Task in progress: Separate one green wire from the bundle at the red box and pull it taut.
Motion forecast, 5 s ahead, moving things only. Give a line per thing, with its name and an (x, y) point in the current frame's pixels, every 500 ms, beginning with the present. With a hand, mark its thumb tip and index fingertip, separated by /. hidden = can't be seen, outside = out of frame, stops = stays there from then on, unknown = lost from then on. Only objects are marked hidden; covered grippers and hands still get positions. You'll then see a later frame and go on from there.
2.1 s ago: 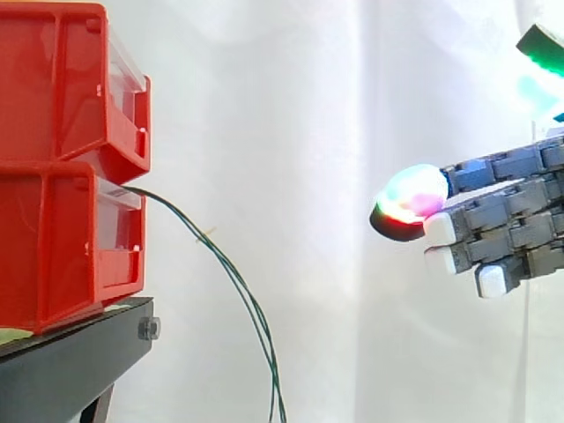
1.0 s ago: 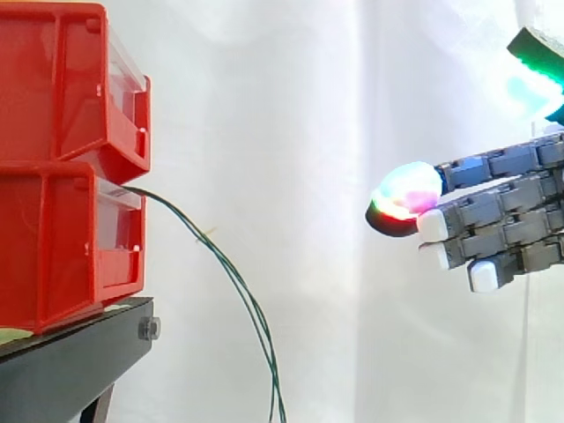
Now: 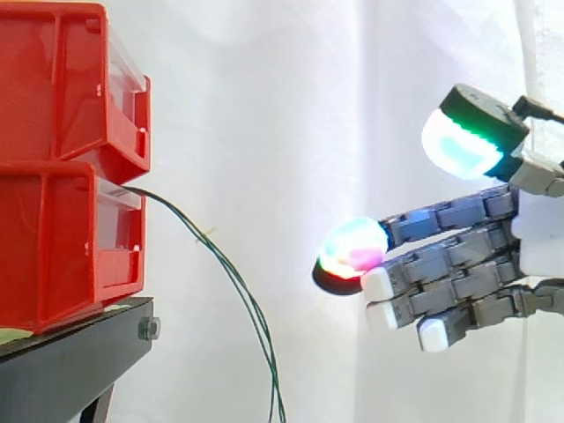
green wire with yellow tag: (240, 282) (240, 282) (240, 282) (240, 282) (241, 281) (242, 281) (251, 278) (258, 273) (282, 250) (310, 222) (302, 236)
plain green wire: (241, 280) (241, 280) (241, 280) (242, 280) (243, 280) (244, 280) (251, 277) (258, 272) (282, 249) (310, 221) (296, 236)
plain green wire: (235, 284) (235, 284) (235, 284) (235, 284) (235, 284) (235, 284) (239, 282) (247, 277) (268, 254) (292, 227) (285, 240)
five-fingered robot hand: (430, 143)/(323, 259) (356, 175)/(258, 289) (283, 206)/(192, 319) (238, 223)/(154, 335) (236, 216)/(157, 329) (234, 210)/(160, 324) (228, 210)/(172, 288) (219, 203)/(178, 272) (221, 177)/(189, 237) (224, 148)/(201, 195) (235, 162)/(216, 217)

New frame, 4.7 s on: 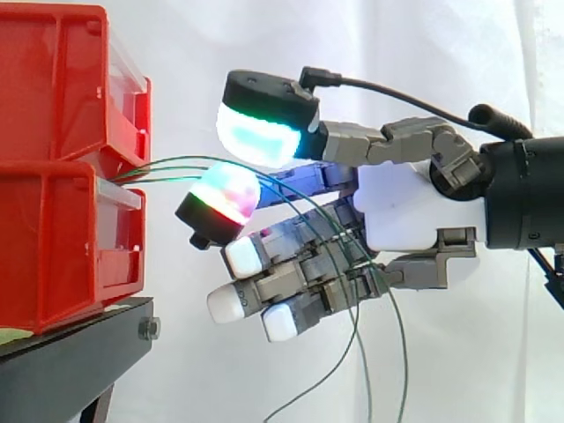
green wire with yellow tag: (321, 211) (290, 253) (297, 247) (297, 248) (296, 249) (291, 255) (271, 265) (272, 263) (288, 239) (304, 215) (310, 210)
plain green wire: (321, 210) (280, 254) (281, 244) (283, 246) (285, 248) (281, 255) (264, 269) (266, 269) (269, 243) (273, 217) (276, 209)
plain green wire: (301, 216) (274, 256) (280, 251) (265, 260) (250, 270) (239, 273) (231, 279) (225, 281) (234, 276) (244, 271) (229, 276)
five-fingered robot hand: (226, 136)/(206, 179) (241, 180)/(222, 242) (234, 194)/(218, 225) (233, 178)/(217, 225) (232, 162)/(216, 226) (238, 171)/(211, 240) (234, 192)/(201, 271) (233, 197)/(206, 266) (220, 168)/(199, 230) (208, 140)/(192, 195) (207, 146)/(194, 186)

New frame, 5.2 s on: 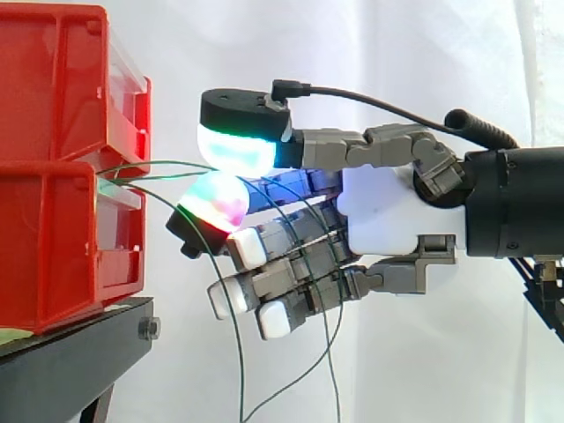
green wire with yellow tag: (312, 211) (317, 211) (329, 202) (332, 199) (334, 194) (338, 180) (339, 184) (333, 203) (327, 223) (320, 234) (315, 234)
plain green wire: (277, 207) (283, 207) (291, 194) (299, 195) (300, 194) (305, 181) (315, 184) (317, 198) (320, 212) (319, 219) (317, 217)
five-fingered robot hand: (207, 152)/(196, 185) (214, 155)/(205, 186) (228, 146)/(216, 170) (224, 122)/(218, 166) (228, 124)/(221, 164) (239, 115)/(236, 159) (245, 141)/(249, 166) (251, 160)/(258, 189) (258, 180)/(266, 213) (262, 199)/(273, 229) (263, 204)/(275, 230)

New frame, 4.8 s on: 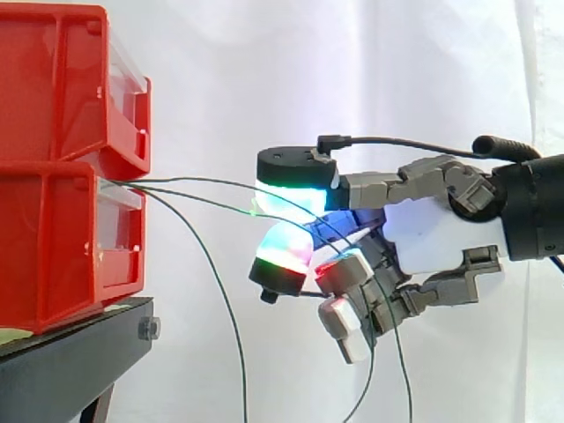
green wire with yellow tag: (315, 234) (315, 232) (326, 233) (332, 234) (317, 232) (317, 233) (327, 235) (340, 237) (344, 226) (357, 228) (349, 281)
plain green wire: (317, 217) (318, 216) (321, 218) (320, 220) (314, 220) (313, 224) (314, 230) (310, 232) (314, 223) (333, 231) (282, 259)
five-fingered robot hand: (264, 210)/(275, 231) (263, 195)/(276, 229) (264, 196)/(276, 229) (264, 201)/(277, 230) (263, 191)/(277, 229) (265, 197)/(277, 230) (266, 205)/(278, 231) (266, 211)/(277, 231) (277, 201)/(285, 221) (305, 211)/(309, 229) (334, 276)/(335, 290)

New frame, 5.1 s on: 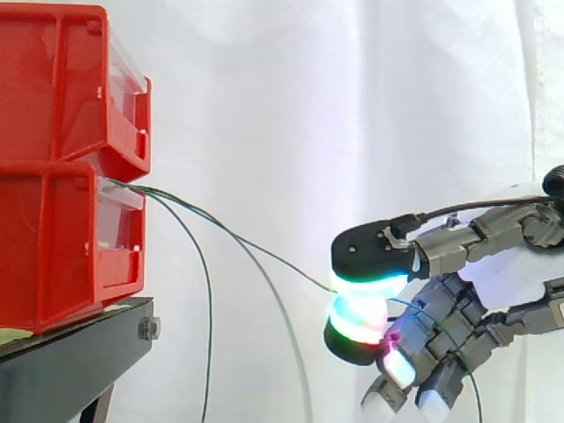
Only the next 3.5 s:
green wire with yellow tag: (343, 293) (345, 299) (323, 306) (311, 296) (308, 288) stops
plain green wire: (256, 263) (242, 264) (229, 268) (218, 269) (215, 268) stops
five-fingered robot hand: (340, 292)/(340, 305) (360, 304)/(366, 317) (345, 312)/(339, 329) (334, 296)/(322, 319) (330, 283)/(318, 308) stops

